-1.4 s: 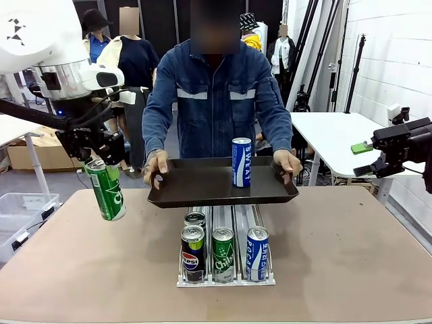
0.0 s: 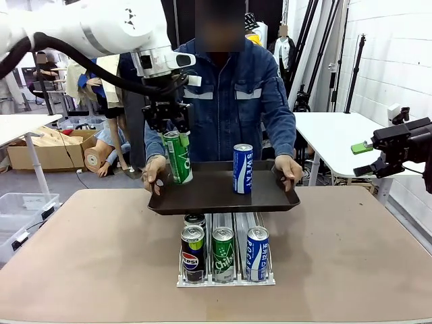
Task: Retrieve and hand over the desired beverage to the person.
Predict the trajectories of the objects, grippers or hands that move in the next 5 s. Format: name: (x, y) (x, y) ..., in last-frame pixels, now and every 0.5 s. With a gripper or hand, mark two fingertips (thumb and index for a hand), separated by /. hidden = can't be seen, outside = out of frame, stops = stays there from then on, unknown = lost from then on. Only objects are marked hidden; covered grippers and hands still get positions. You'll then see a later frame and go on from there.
green soda can: (178, 157) (186, 157) (188, 167) (187, 171) (187, 171) (185, 172) (185, 172) (185, 171) (186, 170) (187, 170) (191, 164)
robot's left gripper: (184, 146)/(168, 145) (193, 147)/(177, 145) (195, 156)/(180, 154) (194, 160)/(179, 158) (194, 161)/(178, 158) (193, 161)/(176, 158) (197, 156)/(172, 152) (196, 153)/(170, 148) (196, 153)/(170, 149) (196, 153)/(170, 149) (196, 138)/(170, 136)

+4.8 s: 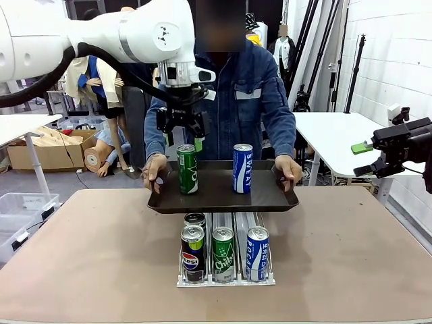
green soda can: (188, 169) (203, 149) (229, 128) (266, 114) (290, 105) (311, 104) (326, 112) (341, 120) (354, 126) stops
blue Pocari Sweat can: (242, 169) (255, 149) (274, 126) (292, 109) (296, 101) (306, 99) (320, 107) (333, 114) (344, 120) stops
dark serving tray: (223, 186) (237, 166) (258, 144) (285, 125) (294, 116) (311, 113) (322, 119) (333, 126) (342, 132) stops
hand on the left: (152, 179)/(159, 192) (166, 162)/(174, 172) (195, 141)/(205, 152) (244, 123)/(250, 137) (280, 118)/(284, 128) (313, 117)/(310, 122) (330, 123)/(326, 129) (347, 130)/(343, 137) (348, 138)/(343, 146) (283, 155)/(277, 163) (272, 163)/(266, 171)
hand on the right: (290, 177)/(286, 190) (302, 158)/(295, 168) (313, 133)/(307, 143) (312, 111)/(310, 120) (289, 98)/(291, 103) (300, 99)/(300, 103) (310, 106)/(309, 110) (320, 113)/(318, 117) (327, 118)/(325, 123) outside outside
robot's left gripper: (197, 151)/(171, 146) (192, 114)/(164, 116) (150, 97)/(120, 106) (99, 117)/(79, 137) (110, 129)/(102, 153) (108, 130)/(107, 157) (102, 143)/(103, 171) (99, 144)/(99, 172) stops

